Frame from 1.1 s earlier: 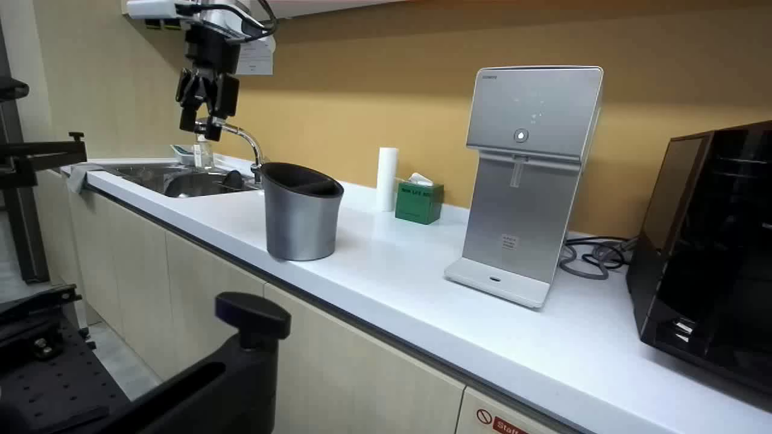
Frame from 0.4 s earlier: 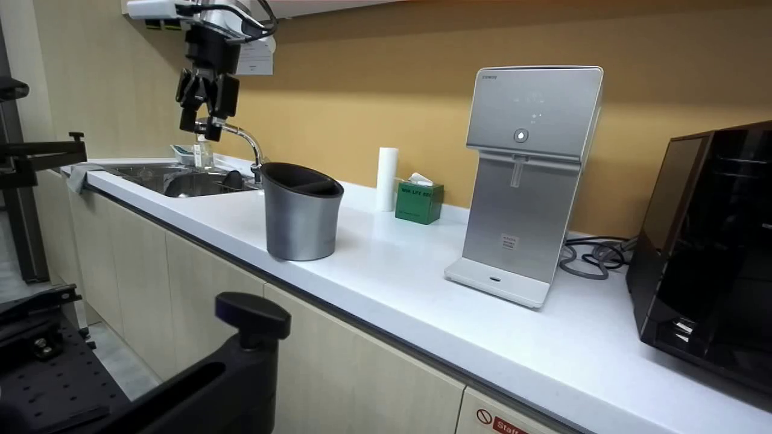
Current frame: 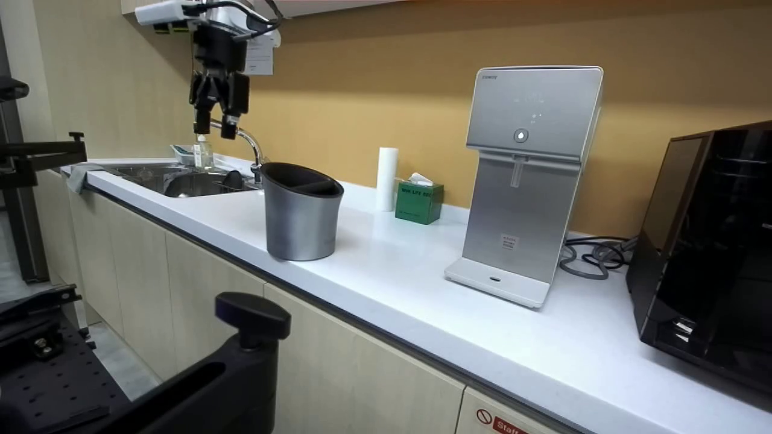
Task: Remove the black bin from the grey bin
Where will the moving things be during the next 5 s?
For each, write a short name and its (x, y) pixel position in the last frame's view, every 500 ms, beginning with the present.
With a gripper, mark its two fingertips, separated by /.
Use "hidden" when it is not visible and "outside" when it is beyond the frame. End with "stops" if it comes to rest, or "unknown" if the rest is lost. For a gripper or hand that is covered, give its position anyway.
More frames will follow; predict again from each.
gripper: (227, 138)/(203, 132) (283, 127)/(262, 131) (305, 137)/(285, 142) (311, 159)/(293, 158) (308, 177)/(289, 170) (312, 187)/(288, 179) (320, 191)/(291, 183) (323, 198)/(293, 189) (324, 206)/(297, 198) (322, 207)/(311, 204) (321, 208)/(318, 207)

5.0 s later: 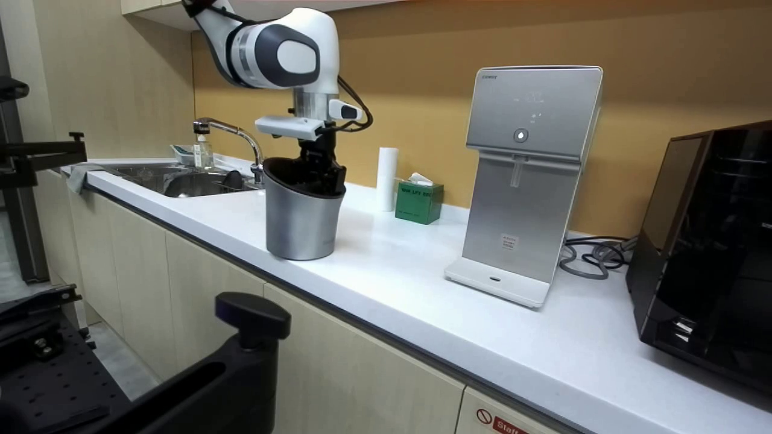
black bin: (303, 206) (303, 191) (308, 156) (322, 127) (342, 122) (361, 134) (362, 159) (370, 181) (381, 201) (388, 220) (389, 228)
gripper: (321, 208)/(318, 207) (322, 192)/(318, 191) (327, 155)/(324, 155) (341, 119)/(338, 120) (363, 115)/(360, 115) (382, 130)/(379, 131) (383, 158)/(380, 159) (384, 183)/(382, 183) (400, 205)/(399, 204) (406, 225)/(405, 223) (405, 229)/(403, 228)

